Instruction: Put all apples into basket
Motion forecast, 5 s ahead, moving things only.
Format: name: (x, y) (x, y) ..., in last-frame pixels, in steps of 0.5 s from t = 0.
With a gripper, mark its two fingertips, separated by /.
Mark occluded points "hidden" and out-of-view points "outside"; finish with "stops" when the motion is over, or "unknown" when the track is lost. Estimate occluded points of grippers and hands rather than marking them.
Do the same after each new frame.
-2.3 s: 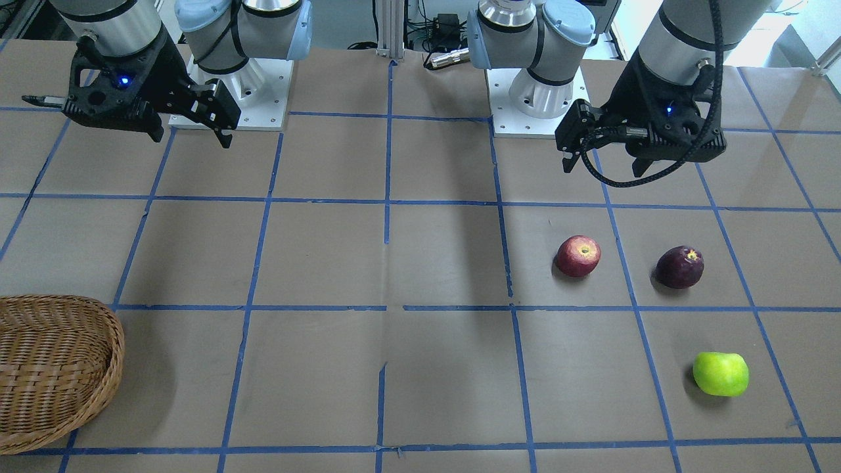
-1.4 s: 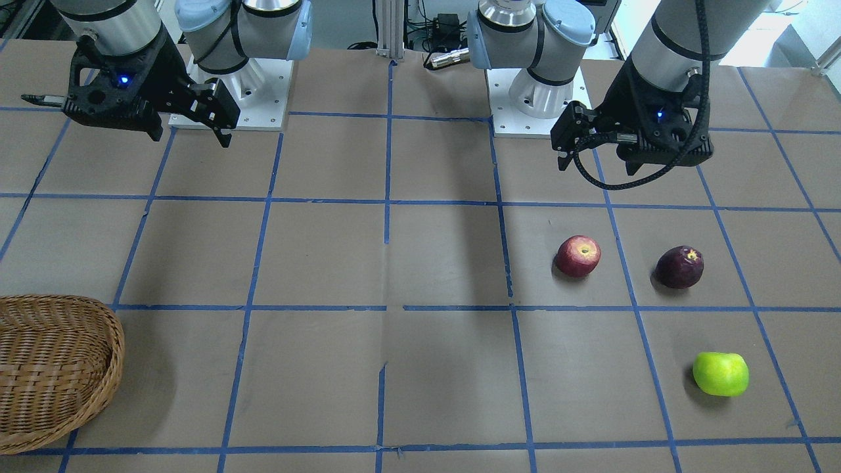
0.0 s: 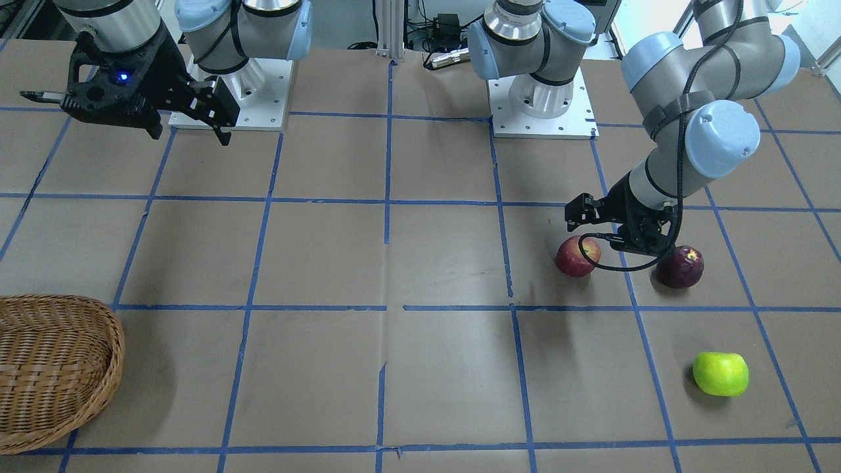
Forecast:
red apple: (577, 256) (577, 256) (577, 256) (540, 264) (494, 274) (447, 281) (407, 287) (403, 302) stops
robot's left gripper: (616, 235)/(570, 228) (606, 250)/(563, 244) (602, 262)/(560, 256) (596, 262)/(561, 257) (560, 269)/(524, 267) (457, 282)/(419, 282) (425, 288)/(384, 288) (492, 295)/(443, 297) (673, 287)/(622, 279) (742, 271)/(696, 263) (720, 269)/(678, 263)
robot's right gripper: (227, 143)/(164, 137) (227, 144)/(164, 137) (226, 146)/(163, 139) (226, 146)/(163, 139) (225, 146)/(162, 139) (224, 148)/(161, 140) (228, 156)/(166, 149) (238, 184)/(180, 177) (302, 238)/(252, 228) (390, 268)/(341, 256) (422, 280)/(376, 268)

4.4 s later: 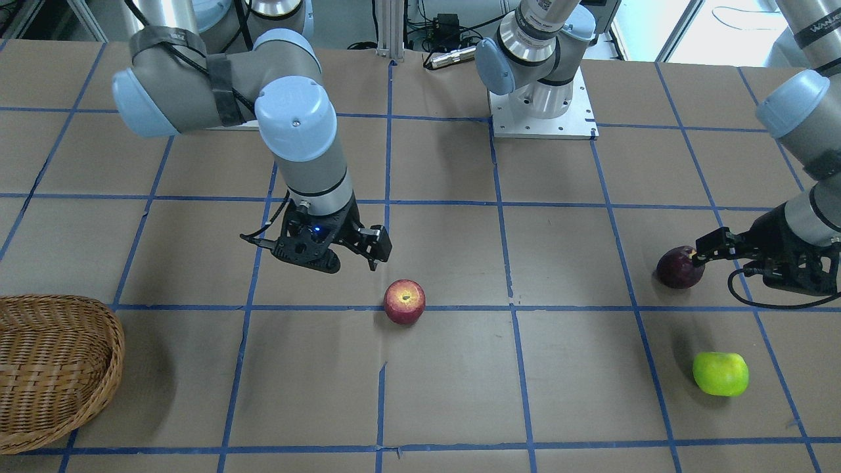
red apple: (403, 302) (403, 302) (403, 302) (403, 302) (321, 306) (236, 311) (152, 315) (77, 335) (5, 355) (8, 370) (11, 384)
dark purple apple: (679, 267) (679, 267) (679, 267) (679, 267) (603, 273) (526, 279) (449, 285) (422, 294) (397, 304) stops
robot's left gripper: (740, 272)/(693, 263) (727, 269)/(684, 263) (703, 269)/(663, 266) (696, 269)/(657, 264) (694, 268)/(656, 262) (576, 268)/(536, 266) (468, 277)/(429, 280) (425, 287)/(386, 289) (449, 290)/(400, 291) (595, 292)/(542, 287) (723, 324)/(665, 317)
robot's right gripper: (374, 265)/(325, 253) (420, 276)/(373, 265) (426, 290)/(381, 278) (426, 297)/(382, 285) (422, 297)/(386, 289) (369, 308)/(329, 302) (187, 306)/(141, 299) (60, 317)/(9, 312) (24, 343)/outside (41, 359)/outside (52, 360)/outside

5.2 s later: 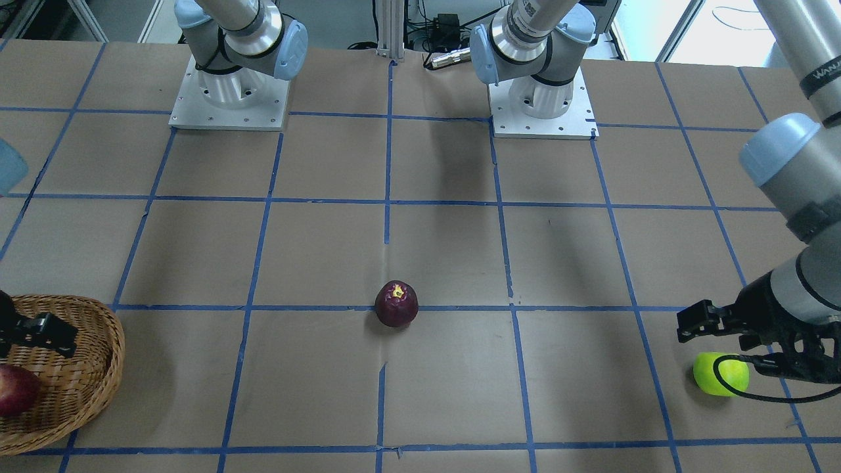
dark purple apple: (397, 304) (397, 304) (397, 304) (397, 306) (397, 307) (397, 308) (373, 312) (330, 317) (215, 321) (52, 323) hidden
green apple: (720, 373) (720, 373) (721, 374) (722, 374) (725, 375) (729, 376) (735, 374) (743, 371) (751, 368) (758, 367) (738, 366)
robot's left gripper: (737, 341)/(679, 334) (763, 365)/(709, 357) (746, 367)/(696, 360) (741, 371)/(693, 363) (748, 373)/(700, 365) (752, 374)/(705, 365) (755, 374)/(708, 365) (762, 371)/(716, 361) (771, 367)/(726, 356) (776, 365)/(731, 354) (782, 364)/(739, 353)
robot's right gripper: (69, 354)/(8, 353) (201, 352)/(143, 344) (331, 325)/(279, 315) (397, 301)/(347, 292) (415, 298)/(368, 290) (421, 302)/(375, 296) (420, 311)/(377, 304) (393, 319)/(350, 307) (221, 343)/(171, 328) (40, 341)/outside outside

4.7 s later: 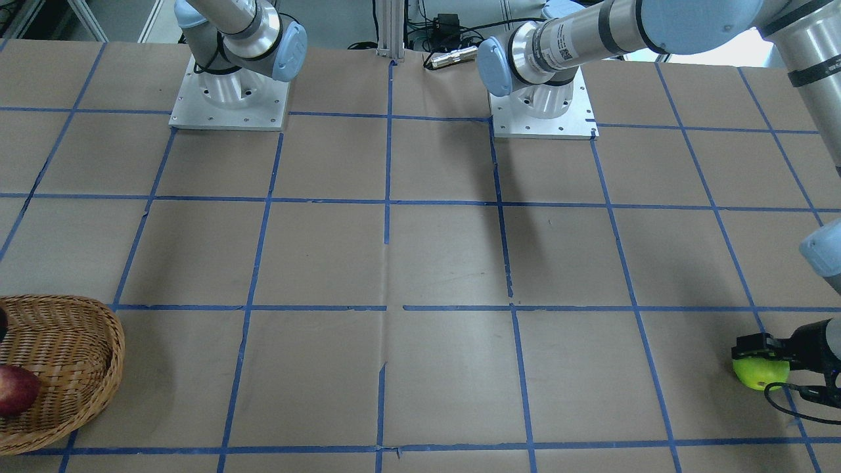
green apple: (761, 367) (728, 366) (695, 365) (661, 364) (571, 352) (479, 341) (388, 329) (372, 330) (359, 332) stops
robot's left gripper: (779, 365)/(734, 354) (784, 363)/(741, 352) (759, 361)/(713, 348) (637, 349)/(589, 337) (494, 337)/(447, 335) (418, 319)/(372, 317) (410, 316)/(366, 315) (440, 312)/(385, 310) (537, 245)/(471, 236) (599, 167)/(532, 161) (617, 147)/(552, 141)
robot's right gripper: (4, 337)/outside outside outside outside outside outside (73, 299)/(15, 281) (122, 292)/(67, 276) (211, 309)/(153, 297) (317, 339)/(262, 330) (372, 345)/(320, 337)

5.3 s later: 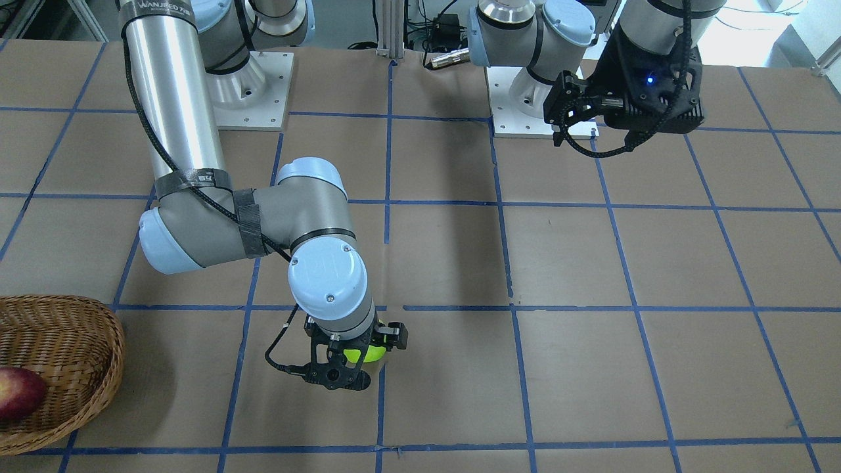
green apple: (363, 340) (360, 340) (357, 340) (286, 346) (154, 357) (31, 366) (46, 362) (58, 359) (62, 365) (66, 370) (66, 371)
robot's right gripper: (387, 343)/(337, 336) (387, 339)/(338, 332) (384, 336)/(339, 329) (334, 342)/(283, 333) (147, 355)/(88, 342) (67, 367)/(9, 356) (85, 369)/(32, 358) (71, 370)/(18, 356) (41, 307)/outside (88, 209)/(24, 193) (208, 190)/(144, 177)

